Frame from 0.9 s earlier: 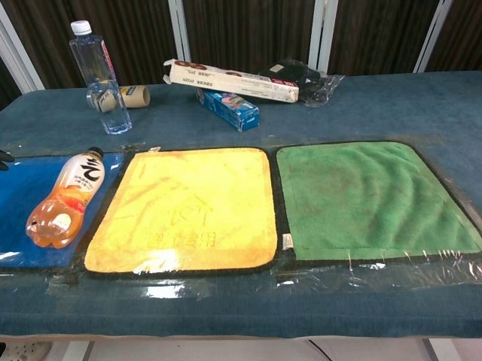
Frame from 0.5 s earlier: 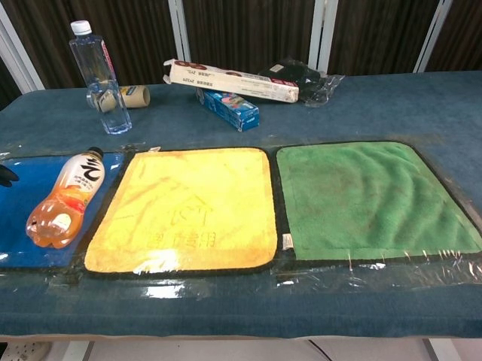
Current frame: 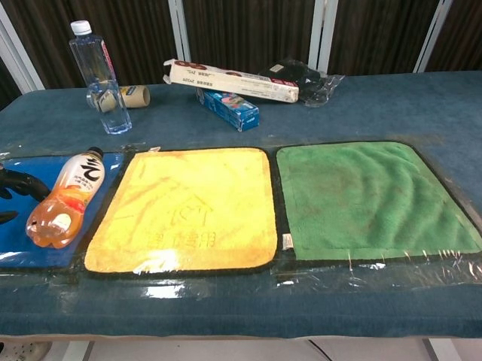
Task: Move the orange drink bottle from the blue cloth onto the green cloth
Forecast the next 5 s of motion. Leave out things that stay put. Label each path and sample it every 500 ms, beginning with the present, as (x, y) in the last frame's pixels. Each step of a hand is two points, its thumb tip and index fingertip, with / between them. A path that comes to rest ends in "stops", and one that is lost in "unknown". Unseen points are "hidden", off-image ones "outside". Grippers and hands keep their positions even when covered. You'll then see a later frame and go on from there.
orange drink bottle: (66, 199) (97, 196) (125, 193) (152, 189) (180, 185) (208, 181) (231, 179) (258, 176) (267, 175) (284, 173) (301, 170)
black five-fingered robot hand: (17, 214)/(50, 193) (48, 213)/(79, 195) (80, 202)/(108, 188) (110, 191)/(135, 181) (137, 182)/(164, 175) (166, 176)/(194, 171) (190, 162)/(220, 156) (213, 158)/(239, 153) (226, 146)/(249, 140) (237, 148)/(261, 142) (255, 153)/(280, 148)

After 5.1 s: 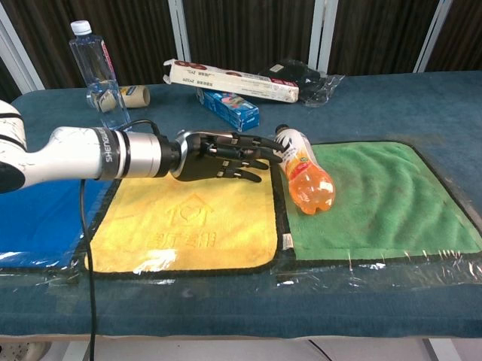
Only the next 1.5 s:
orange drink bottle: (305, 170) (319, 168) (328, 168) (331, 168)
black five-fingered robot hand: (259, 153)/(285, 149) (280, 153)/(308, 147) (284, 158)/(311, 147) (190, 159)/(225, 116)

